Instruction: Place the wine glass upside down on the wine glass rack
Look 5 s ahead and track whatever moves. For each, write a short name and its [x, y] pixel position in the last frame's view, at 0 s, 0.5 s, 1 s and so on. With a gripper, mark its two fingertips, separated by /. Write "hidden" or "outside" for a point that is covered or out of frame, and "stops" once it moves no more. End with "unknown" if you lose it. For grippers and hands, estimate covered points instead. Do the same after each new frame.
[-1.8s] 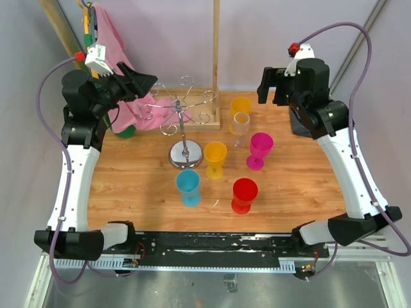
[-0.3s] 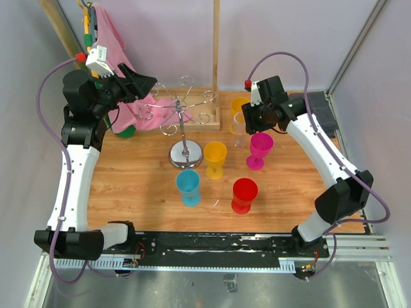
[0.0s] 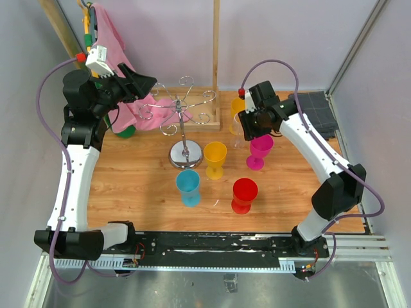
pink wine glass: [259, 150] [259, 150] [259, 150] [267, 139] [289, 100] [271, 57] [236, 34] [221, 33] [210, 42] [194, 50] [184, 54]
robot's left gripper: [141, 81]/[155, 78] [141, 81]/[155, 78] [141, 81]/[155, 78] [141, 81]/[155, 78] [142, 79]/[155, 76] [146, 73]/[158, 69] [157, 61]/[162, 58] [162, 57]/[159, 53] [160, 55]/[148, 52] [153, 56]/[139, 56] [150, 55]/[141, 55]
robot's right gripper: [246, 139]/[254, 135] [248, 146]/[255, 143] [249, 148]/[251, 147] [254, 146]/[255, 146] [281, 102]/[281, 102] [264, 60]/[265, 60] [249, 34]/[249, 34] [235, 37]/[235, 37] [233, 45]/[233, 45] [216, 51]/[216, 51] [207, 56]/[207, 56]

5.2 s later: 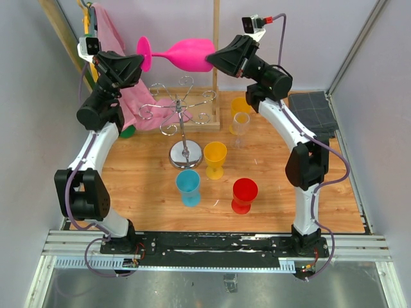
pink wine glass: [182, 55] [177, 58] [155, 47] [142, 48] [136, 59] [138, 84] [142, 98] [154, 98] [160, 95] [159, 90] [156, 89]
robot's left gripper: [144, 54]/[144, 54] [144, 55]/[144, 55] [129, 50]/[128, 50] [126, 45]/[126, 45] [131, 57]/[131, 57] [133, 77]/[133, 76] [139, 90]/[139, 90] [153, 92]/[153, 91] [155, 87]/[155, 87] [153, 81]/[153, 81] [150, 80]/[150, 80]
robot's right gripper: [206, 57]/[206, 57] [207, 61]/[201, 61] [232, 60]/[225, 59] [236, 63]/[231, 61] [236, 67]/[234, 64] [235, 72]/[234, 69] stops

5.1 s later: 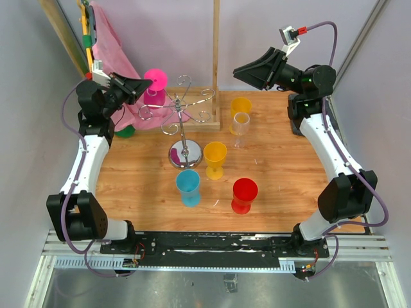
pink wine glass: [155, 89] [152, 94] [152, 100] [153, 105] [159, 106] stops
robot's left gripper: [150, 80]/[150, 80] [148, 86]/[148, 86] [148, 91]/[149, 91] [148, 96]/[149, 92] [143, 102]/[147, 95] [132, 95]/[139, 89] [127, 86]/[134, 80] stops
robot's right gripper: [235, 73]/[234, 71] [234, 74]/[233, 72] [234, 74]/[233, 72] [234, 75]/[233, 72] [233, 76]/[232, 73] [236, 75]/[241, 74] [247, 87]/[257, 86] [248, 101]/[257, 100] [248, 107]/[256, 106] [248, 111]/[250, 110] [250, 110]/[250, 109]

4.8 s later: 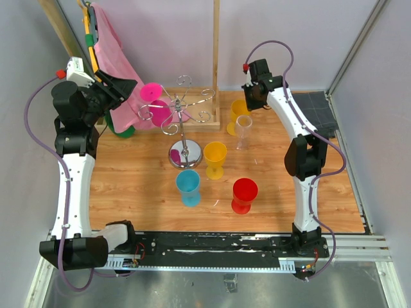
yellow wine glass: [239, 116] [242, 106] [250, 82] [259, 51] [256, 22] [248, 22] [219, 45] [201, 58] [197, 63] [191, 60] [181, 54]
robot's left gripper: [127, 87]/[135, 81] [127, 87]/[135, 81] [128, 86]/[136, 81] [134, 80]/[140, 74] [143, 68]/[143, 63] [151, 61]/[145, 58] [160, 65]/[147, 63] [165, 71]/[150, 72] [162, 70]/[155, 71] [159, 70]/[159, 70] [151, 63]/[151, 63]
robot's right gripper: [250, 110]/[250, 110] [251, 104]/[252, 104] [263, 77]/[263, 77] [275, 57]/[275, 57] [280, 22]/[281, 22] [258, 24]/[258, 24] [224, 46]/[224, 46] [212, 54]/[212, 54] [206, 59]/[205, 59] [202, 62]/[200, 62] [224, 55]/[219, 54]

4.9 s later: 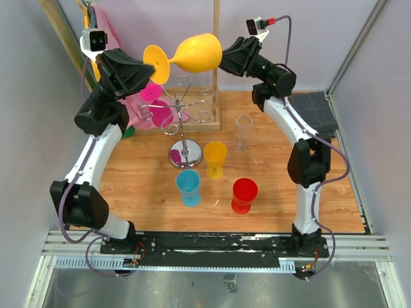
yellow wine glass: [186, 56] [166, 48] [159, 50] [162, 62] [164, 71] [167, 75] [171, 78] [174, 83] [176, 87] [179, 90] [184, 88]
robot's left gripper: [154, 65]/[153, 65] [145, 53]/[144, 53] [151, 50]/[151, 50] [157, 58]/[157, 58] [159, 65]/[159, 65] [165, 69]/[165, 69] [168, 73]/[169, 72] [172, 77]/[172, 76] [174, 80]/[174, 80] [177, 83]/[177, 83] [181, 80]/[181, 80]
robot's right gripper: [214, 58]/[209, 57] [247, 48]/[243, 46] [247, 52]/[244, 50] [248, 57]/[246, 54] [247, 58]/[245, 55] stops

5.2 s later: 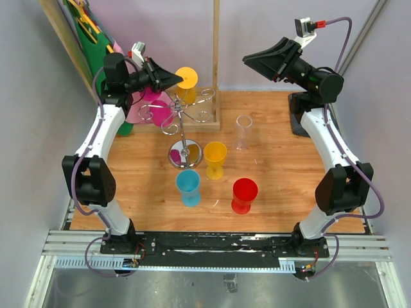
yellow wine glass: [186, 86] [187, 83] [186, 81] [182, 83] [179, 84] [177, 88] [178, 90] [183, 92] stops
robot's left gripper: [182, 79]/[182, 79] [182, 75]/[182, 75] [181, 73]/[181, 73] [179, 75]/[179, 75] [176, 76]/[176, 76] [174, 77]/[175, 75] [168, 78]/[171, 73] [160, 77]/[163, 73] [153, 75]/[157, 72] [154, 84]/[158, 81] [153, 83]/[158, 80]
robot's right gripper: [246, 60]/[244, 58] [245, 60]/[243, 59] [245, 61]/[243, 59] [245, 61]/[243, 59] [245, 61]/[243, 59] [245, 61]/[243, 59] [245, 62]/[243, 60] [242, 64]/[241, 62] [239, 85]/[245, 84] [238, 121]/[244, 119] [237, 124]/[243, 122]

